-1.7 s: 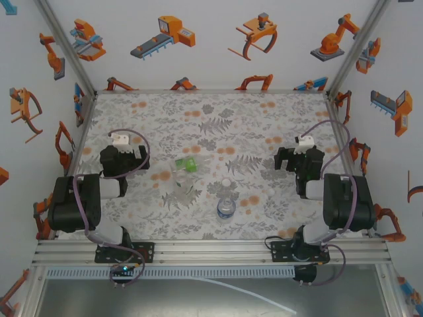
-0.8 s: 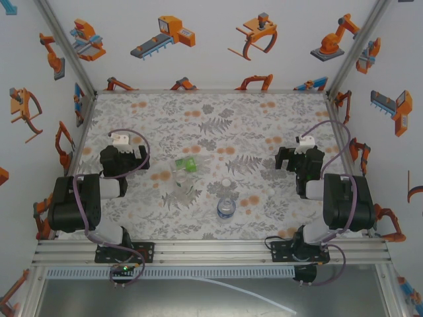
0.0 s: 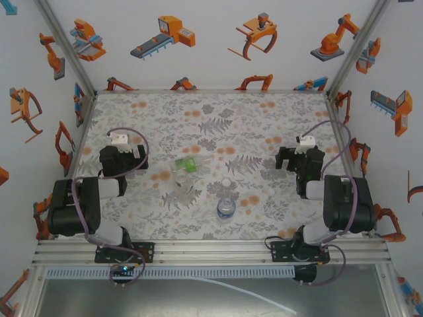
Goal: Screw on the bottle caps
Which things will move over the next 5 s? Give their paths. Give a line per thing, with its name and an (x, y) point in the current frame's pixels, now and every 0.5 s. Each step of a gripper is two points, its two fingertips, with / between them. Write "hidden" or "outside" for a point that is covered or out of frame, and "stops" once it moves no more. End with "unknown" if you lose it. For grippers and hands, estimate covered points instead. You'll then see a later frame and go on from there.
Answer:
clear bottle with blue label: (226, 208) (226, 208) (226, 208) (226, 208) (226, 208) (226, 208) (226, 208) (226, 208) (226, 208) (224, 202) (220, 191)
robot's left gripper: (126, 148)/(146, 148) (115, 128)/(138, 126) (114, 131)/(137, 128) (115, 138)/(138, 135) (114, 139)/(137, 136) (116, 139)/(140, 137) (118, 141)/(141, 139) (120, 140)/(143, 138) (121, 141)/(144, 139) (128, 139)/(151, 140) (156, 135)/(173, 148)
robot's right gripper: (280, 148)/(301, 148) (278, 141)/(299, 139) (238, 155)/(256, 144) (219, 179)/(234, 163) (216, 191)/(230, 172) (217, 202)/(229, 182) (216, 205)/(229, 185) (217, 207)/(228, 193) (217, 205)/(226, 193) (216, 200)/(225, 189) (210, 190)/(219, 178)

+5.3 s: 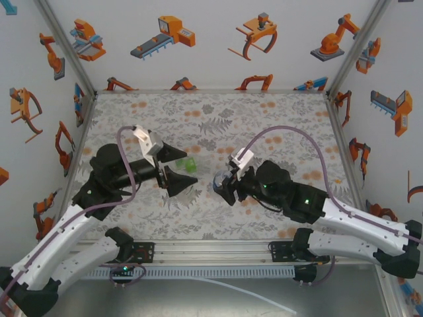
clear bottle with blue label: (223, 182) (237, 171) (236, 174) (234, 173) (232, 173) (222, 162) (207, 144) (199, 139) (193, 137) (195, 142) (195, 143)
robot's left gripper: (185, 147)/(194, 171) (219, 167)/(223, 197) (226, 160)/(234, 188) (233, 166)/(238, 192) (234, 171)/(237, 190) (232, 172)/(234, 188) (211, 148)/(218, 162) (193, 138)/(200, 150) (196, 140)/(202, 152) (199, 146)/(204, 159) (199, 146)/(205, 158)
robot's right gripper: (214, 179)/(225, 167) (232, 162)/(245, 154) (232, 162)/(245, 157) (227, 163)/(239, 157) (227, 163)/(239, 157) (225, 164)/(242, 155) (237, 142)/(261, 132) (251, 152)/(270, 152) (260, 176)/(276, 178) (265, 181)/(276, 183) (266, 181)/(275, 183)

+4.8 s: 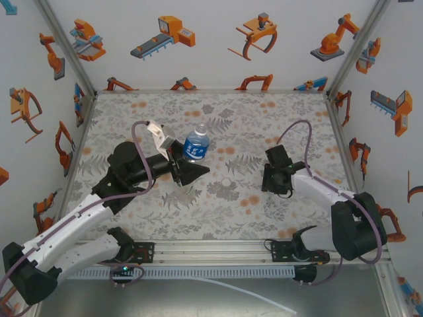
robot's left gripper: (200, 147)/(205, 159) (197, 145)/(203, 157) (194, 142)/(202, 153) stops
robot's right gripper: (266, 180)/(275, 182) (267, 181)/(275, 182) (251, 186)/(258, 186) (237, 188)/(246, 188) (236, 185)/(246, 185) (236, 186)/(246, 186) (237, 189)/(247, 189) (236, 187)/(245, 187) (236, 187)/(245, 187) (235, 188)/(245, 188) (237, 190)/(242, 190)

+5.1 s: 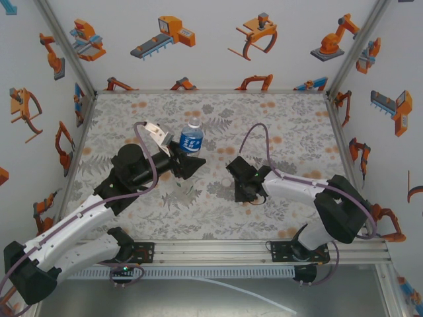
clear bottle with blue label: (191, 138) (194, 137) (194, 138) (193, 140) (192, 140) (192, 140) (192, 144) (193, 151) (192, 160) (186, 175) (182, 184)
white and blue bottle cap: hidden (229, 198) (231, 198) (232, 197) (232, 197) (232, 197) hidden hidden hidden (209, 178) (204, 180)
robot's left gripper: (193, 141)/(202, 150) (195, 141)/(204, 150) (196, 142)/(204, 151) (194, 144)/(203, 153) (193, 144)/(202, 153) (193, 145)/(202, 153) (193, 145)/(202, 153) (192, 145)/(201, 155) (188, 159)/(193, 176) (182, 174)/(184, 192) (181, 178)/(182, 196)
robot's right gripper: (236, 190)/(241, 190) (228, 187)/(232, 189) (239, 186)/(247, 188) (230, 185)/(240, 185) (229, 187)/(238, 186) (228, 187)/(237, 187) (229, 189)/(236, 188) (228, 176)/(236, 175) (225, 158)/(231, 152) (213, 176)/(213, 165) (201, 182)/(200, 171)

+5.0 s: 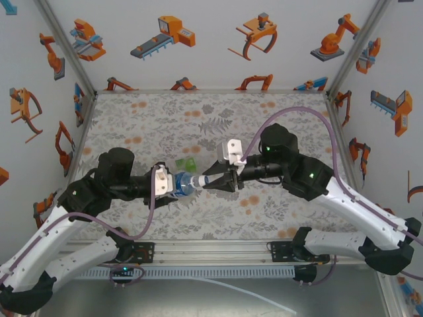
clear bottle with blue label: (182, 184) (183, 185) (184, 187) (184, 187) (184, 182) (187, 174) (190, 176) (192, 183) (193, 187) (194, 185) (195, 182)
white and blue bottle cap: (204, 180) (200, 182) (201, 184) (200, 183) (199, 178) (200, 169) (202, 172) (206, 179) (208, 184) (208, 183) (210, 179)
robot's left gripper: (181, 178)/(182, 196) (182, 179)/(183, 197) (183, 182)/(183, 200) (185, 186)/(184, 204) (187, 178)/(188, 195) (188, 168)/(191, 185) (193, 169)/(195, 187) (194, 178)/(194, 196) (194, 184)/(192, 201) (193, 186)/(192, 203) (194, 173)/(195, 190)
robot's right gripper: (201, 182)/(200, 171) (198, 184)/(196, 172) (197, 190)/(194, 178) (198, 194)/(195, 182) (198, 166)/(202, 161) (207, 153)/(213, 156) (202, 150)/(217, 144) (206, 182)/(207, 163) (205, 191)/(203, 176) (202, 183)/(202, 180) (216, 158)/(220, 158)

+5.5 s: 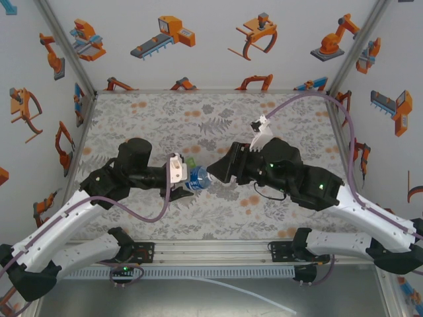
clear bottle with blue label: (196, 178) (197, 185) (195, 190) (195, 190) (197, 180) (198, 184) (199, 189) (199, 193) stops
white and blue bottle cap: (211, 175) (213, 182) (210, 188) (210, 186) (211, 176) (213, 182) (214, 187) (214, 192) stops
robot's left gripper: (197, 173)/(198, 190) (195, 180)/(194, 198) (192, 186)/(191, 204) (192, 185)/(191, 203) (194, 174)/(195, 191) (196, 171)/(197, 189) (195, 183)/(194, 200) (195, 189)/(192, 206) (195, 189)/(192, 207) (197, 190)/(194, 207) (198, 187)/(196, 204)
robot's right gripper: (215, 154)/(227, 154) (209, 181)/(212, 158) (205, 193)/(203, 181) (204, 187)/(204, 176) (217, 161)/(222, 163) (215, 152)/(224, 154) (212, 174)/(216, 156) (212, 197)/(210, 181) (211, 196)/(210, 184) (211, 196)/(210, 182) (212, 185)/(214, 175)

